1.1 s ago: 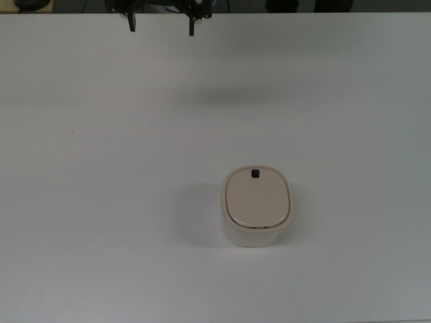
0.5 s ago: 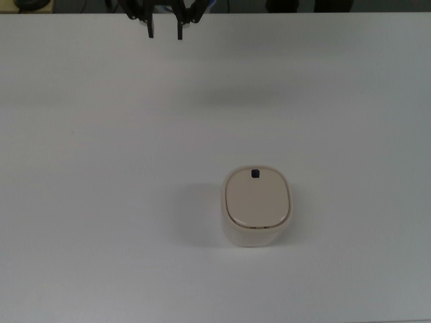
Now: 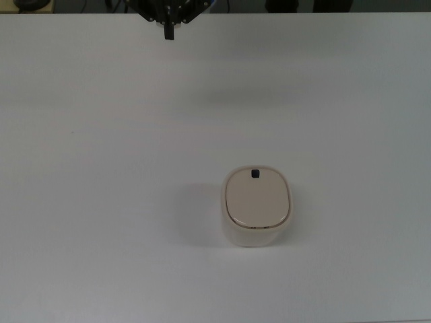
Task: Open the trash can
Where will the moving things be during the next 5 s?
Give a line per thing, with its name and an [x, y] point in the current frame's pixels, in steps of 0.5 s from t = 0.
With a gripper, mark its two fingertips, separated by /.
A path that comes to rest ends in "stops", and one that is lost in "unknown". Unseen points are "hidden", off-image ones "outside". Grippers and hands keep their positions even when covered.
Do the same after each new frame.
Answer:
gripper: [169, 36]/[169, 36] [200, 90]/[200, 90] [231, 143]/[232, 143] [250, 173]/[250, 173] [260, 180]/[260, 180] [261, 180]/[262, 180] [275, 167]/[275, 167] [264, 104]/[265, 104] [199, 32]/[200, 32] [160, 30]/[174, 30] [145, 28]/[189, 29]

